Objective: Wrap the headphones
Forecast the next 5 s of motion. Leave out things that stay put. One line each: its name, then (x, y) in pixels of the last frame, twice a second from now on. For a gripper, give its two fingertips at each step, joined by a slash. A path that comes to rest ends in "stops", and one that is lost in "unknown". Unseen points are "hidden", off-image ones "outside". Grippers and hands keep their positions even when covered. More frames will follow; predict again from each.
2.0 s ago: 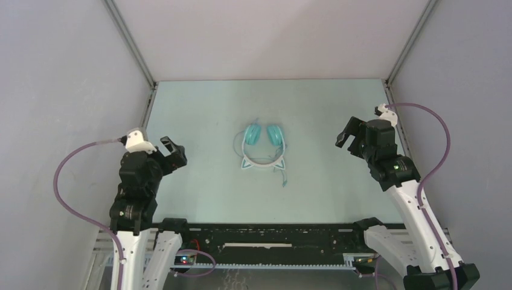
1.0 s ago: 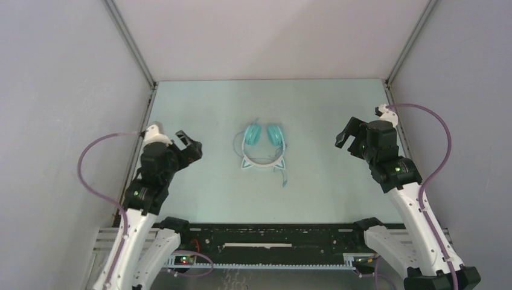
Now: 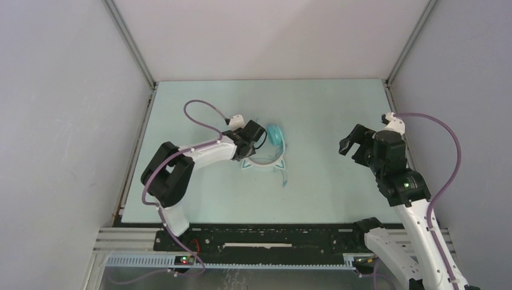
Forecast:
teal cat-ear headphones: (263, 147) (262, 147) (250, 154) (229, 168) (226, 171) (226, 171) (229, 167) (227, 150) (200, 130) (177, 123) (176, 122)
robot's left gripper: (237, 153)/(246, 150) (242, 151)/(242, 151) (226, 146)/(226, 146) (205, 164)/(207, 164) (189, 161)/(211, 153) (207, 188)/(223, 174) (212, 189)/(221, 180) (202, 160)/(202, 160) (168, 126)/(168, 126) (143, 117)/(143, 117) (147, 122)/(147, 122)
robot's right gripper: (342, 142)/(365, 151) (342, 143)/(365, 152) (341, 145)/(364, 153) (336, 146)/(358, 154) (335, 147)/(357, 154) (330, 147)/(352, 154) (332, 148)/(354, 155) (328, 150)/(350, 154) (296, 154)/(314, 148) (255, 164)/(268, 148) (245, 152)/(251, 146)

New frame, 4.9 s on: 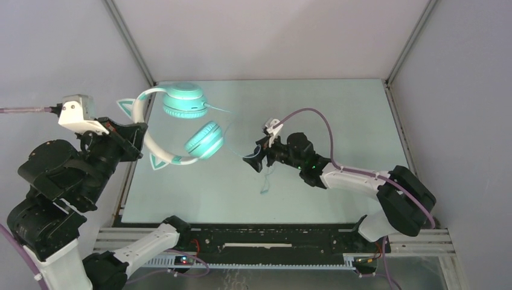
teal cat-ear headphones: (174, 124) (182, 115) (226, 104) (221, 86) (213, 97) (227, 123) (249, 152) (251, 166) (257, 174) (263, 182) (263, 183)
robot's left gripper: (146, 122)/(146, 122) (156, 116)/(156, 116) (206, 114)/(206, 114) (213, 102)/(213, 102) (195, 117)/(195, 117) (202, 131)/(202, 131) (227, 145)/(227, 145) (229, 150)/(229, 150) (242, 162)/(242, 162) (249, 168)/(249, 168) (248, 166)/(248, 166)
robot's right gripper: (244, 158)/(256, 143) (257, 154)/(257, 154) (283, 144)/(283, 144) (263, 160)/(263, 160) (256, 182)/(256, 182) (266, 171)/(266, 171) (290, 156)/(290, 156) (301, 146)/(301, 146) (296, 142)/(296, 142) (291, 146)/(291, 146) (297, 151)/(304, 148)

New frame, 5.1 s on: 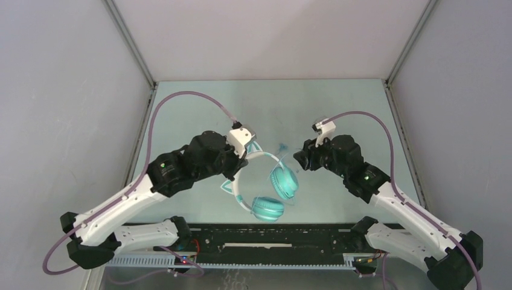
teal cat-ear headphones: (262, 181) (253, 153) (242, 131) (239, 124) (237, 121) (232, 112) (229, 106) (227, 106) (226, 103) (228, 92) (225, 109)
robot's left gripper: (247, 162)/(247, 162) (229, 135)/(229, 135) (214, 119)/(214, 119) (210, 113)/(210, 113) (209, 112)/(209, 112) (203, 107)/(203, 107) (199, 104)/(199, 104) (198, 104)/(198, 104) (196, 102)/(196, 102) (200, 99)/(200, 99) (193, 110)/(193, 110)
robot's right gripper: (294, 155)/(303, 150) (281, 156)/(293, 152) (260, 159)/(271, 151) (253, 148)/(266, 140) (250, 137)/(261, 133) (253, 144)/(253, 144) (258, 155)/(272, 147) (253, 139)/(269, 130) (256, 142)/(256, 142) (256, 185)/(256, 185) (272, 181)/(272, 181)

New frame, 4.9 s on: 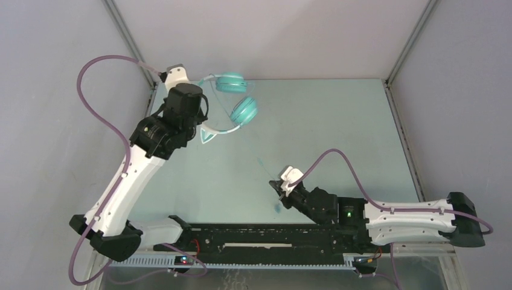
teal cat-ear headphones: (223, 105) (240, 136) (257, 158) (270, 174) (267, 167) (263, 163) (263, 160) (261, 152) (255, 123) (250, 120) (257, 138)
robot's left gripper: (194, 108)/(194, 108) (211, 129)/(211, 129) (239, 149)/(239, 149) (253, 158)/(253, 158) (250, 151)/(250, 151) (243, 142)/(243, 142) (242, 140)/(242, 140) (240, 137)/(240, 137) (230, 118)/(230, 118) (223, 116)/(223, 116) (226, 132)/(226, 132)
robot's right gripper: (270, 182)/(270, 182) (278, 163)/(278, 163) (292, 139)/(292, 139) (300, 132)/(300, 132) (298, 134)/(300, 133) (279, 139)/(284, 135) (267, 140)/(273, 135) (266, 137)/(266, 137) (265, 148)/(265, 148) (263, 165)/(263, 165) (268, 172)/(268, 172)

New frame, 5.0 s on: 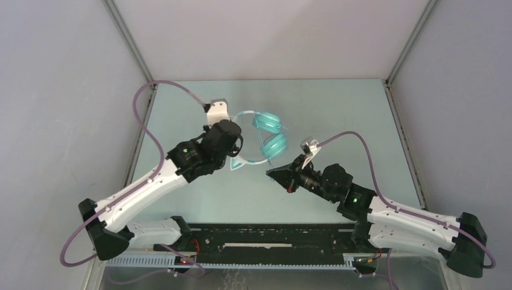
teal cat-ear headphones: (258, 139) (262, 152) (265, 164) (268, 170) (269, 171) (271, 174) (273, 175) stops
robot's left gripper: (228, 135)/(228, 135) (240, 151)/(240, 151) (245, 165)/(245, 165) (246, 170)/(246, 170) (248, 171)/(248, 171) (250, 174)/(250, 174) (250, 175)/(250, 175) (252, 175)/(252, 175) (251, 168)/(264, 169) (241, 135)/(260, 136) (192, 145)/(215, 140)
robot's right gripper: (269, 172)/(269, 172) (271, 174)/(271, 174) (272, 182)/(272, 182) (267, 185)/(271, 187) (266, 183)/(272, 185) (267, 175)/(272, 178) (275, 164)/(282, 166) (320, 157)/(334, 163) (323, 160)/(341, 167) (341, 146)/(364, 155) (343, 147)/(367, 156)

